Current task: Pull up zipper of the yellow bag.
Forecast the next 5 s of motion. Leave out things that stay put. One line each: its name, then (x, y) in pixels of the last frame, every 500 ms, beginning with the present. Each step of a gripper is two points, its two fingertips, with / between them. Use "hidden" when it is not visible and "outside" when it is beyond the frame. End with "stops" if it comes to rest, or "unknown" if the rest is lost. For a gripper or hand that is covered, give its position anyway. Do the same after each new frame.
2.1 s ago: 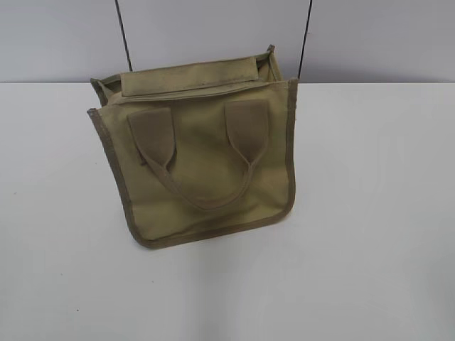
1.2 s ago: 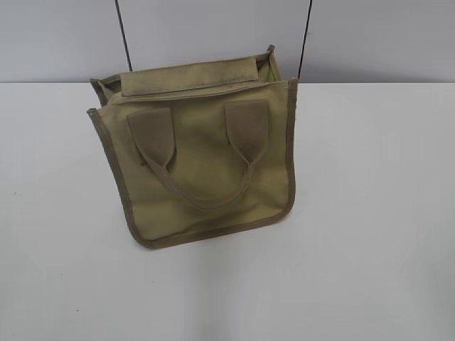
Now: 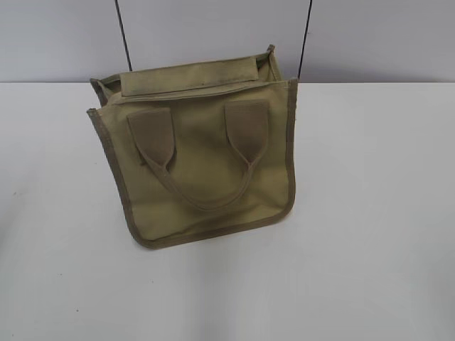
robot's left gripper: outside (5, 131)/(35, 136) (96, 166)/(117, 176) (114, 162)/(134, 170) (117, 147)/(128, 153) (120, 152)/(124, 154) (117, 155)/(120, 157) (109, 145)/(109, 145) (83, 112)/(84, 112) (79, 101)/(79, 101) (71, 98)/(72, 99)

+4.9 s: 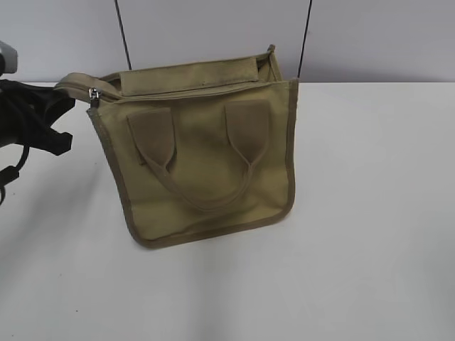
robot's left gripper: (71, 98)/(72, 98) (68, 99)/(69, 99) (67, 97)/(67, 97) (67, 96)/(67, 96) (66, 90)/(66, 90) (66, 85)/(66, 86) (61, 75)/(61, 75) stops
robot's right gripper: outside outside (420, 101)/outside (191, 83)/(239, 75) (64, 66)/(110, 66) (65, 102)/(107, 102) (72, 109)/(105, 111) (79, 113)/(92, 115) (101, 95)/(101, 95) (103, 77)/(103, 77) (130, 78)/(131, 78)

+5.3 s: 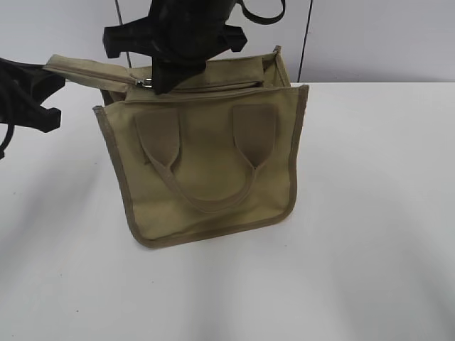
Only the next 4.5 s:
silver zipper slider: (144, 83) (187, 88) (218, 83) (250, 79) stops
robot's left gripper: (61, 76)/(61, 76) (58, 90)/(58, 90) (51, 115)/(52, 116) (51, 122)/(52, 123) (25, 189)/(60, 194) outside/(32, 321) outside outside outside outside
robot's right gripper: (163, 89)/(163, 89) (207, 93)/(207, 93) (262, 86)/(262, 86) (270, 79)/(272, 79) (263, 39)/(306, 29) (340, 22)/(390, 9) outside outside outside outside

